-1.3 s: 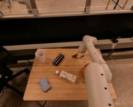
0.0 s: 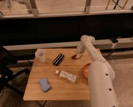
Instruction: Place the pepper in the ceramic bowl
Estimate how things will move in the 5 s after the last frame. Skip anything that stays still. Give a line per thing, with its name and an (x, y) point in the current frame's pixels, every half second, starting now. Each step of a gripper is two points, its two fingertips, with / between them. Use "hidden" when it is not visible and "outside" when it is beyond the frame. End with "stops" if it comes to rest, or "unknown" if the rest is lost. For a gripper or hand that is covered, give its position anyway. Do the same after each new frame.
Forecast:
dark red chili pepper: (76, 57) (75, 57) (74, 57) (74, 57) (75, 57) (76, 57) (78, 58) (80, 58) (82, 59) (83, 60) (85, 61)
robot's right gripper: (76, 57)/(76, 56) (76, 57)/(75, 56) (76, 57)/(76, 56) (76, 57)/(76, 56) (77, 57)/(76, 57) (77, 58)/(77, 57) (79, 58)/(78, 57) (82, 59)/(82, 58) (83, 59)/(83, 59) (85, 60)/(85, 60) (87, 61)/(86, 61)

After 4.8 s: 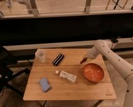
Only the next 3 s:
dark red chili pepper: (84, 60) (86, 62) (87, 63) (88, 64) (89, 65) (90, 65) (90, 66)
robot's right gripper: (86, 61)/(85, 60) (87, 62)/(87, 61) (89, 63)/(89, 63) (90, 65)/(89, 64) (91, 65)/(91, 64) (93, 68)/(90, 62) (96, 71)/(89, 59)

